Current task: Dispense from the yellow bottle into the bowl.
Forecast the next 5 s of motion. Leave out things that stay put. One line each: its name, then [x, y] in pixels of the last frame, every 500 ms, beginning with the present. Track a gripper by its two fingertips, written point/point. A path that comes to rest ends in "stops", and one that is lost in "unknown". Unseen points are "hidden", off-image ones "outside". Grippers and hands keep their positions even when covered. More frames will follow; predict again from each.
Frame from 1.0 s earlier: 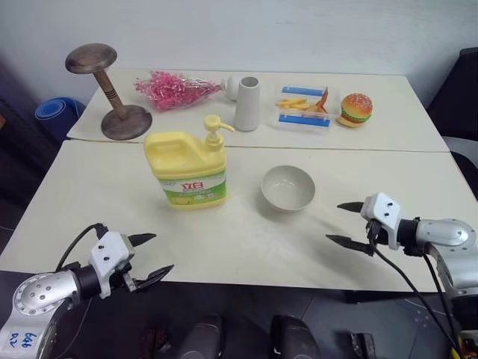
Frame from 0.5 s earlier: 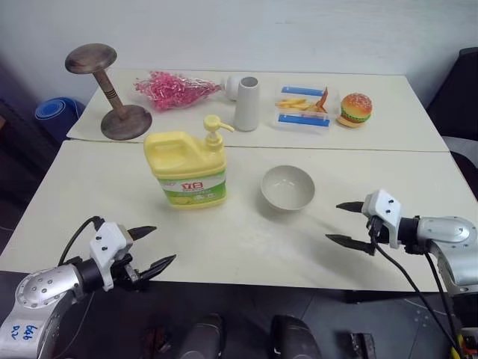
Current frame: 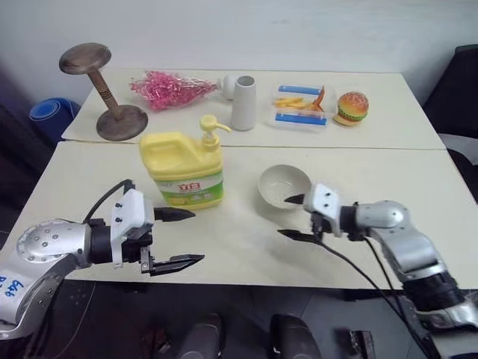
grey ceramic bowl: [285, 188] [281, 187] [278, 187] [267, 174] [243, 137] [238, 136] [232, 137] [228, 137] stops
left gripper: [196, 215]/[205, 256] [197, 211]/[205, 252] [199, 204]/[208, 244] [190, 168]/[197, 198] [167, 96]/[167, 102] [187, 111]/[188, 115] [188, 117]/[189, 120] [188, 119]/[189, 122] [190, 110]/[191, 113] [190, 112]/[191, 115] [190, 115]/[191, 118]
right gripper: [284, 200]/[277, 230] [274, 204]/[271, 217] [270, 204]/[267, 214] [261, 191]/[257, 199] [246, 156]/[241, 169] [245, 155]/[241, 169] [241, 156]/[237, 171] [237, 157]/[234, 172] [237, 157]/[234, 172] [240, 159]/[237, 174] [239, 161]/[236, 175]

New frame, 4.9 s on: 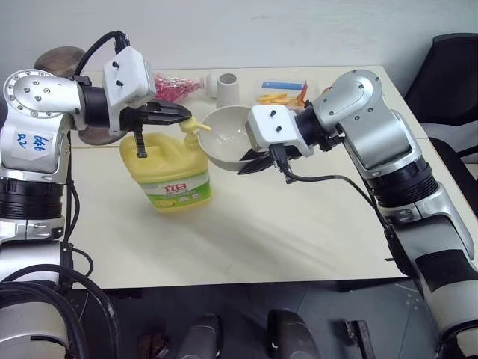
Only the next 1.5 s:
grey ceramic bowl: [229, 138] [227, 143] [226, 148] [265, 173]
left gripper: [191, 114]/[192, 117] [187, 119]/[188, 122] [188, 116]/[190, 125] [148, 146]/[158, 187]
right gripper: [240, 160]/[237, 174] [237, 164]/[235, 177] [237, 169]/[235, 183] [265, 191]/[261, 202]

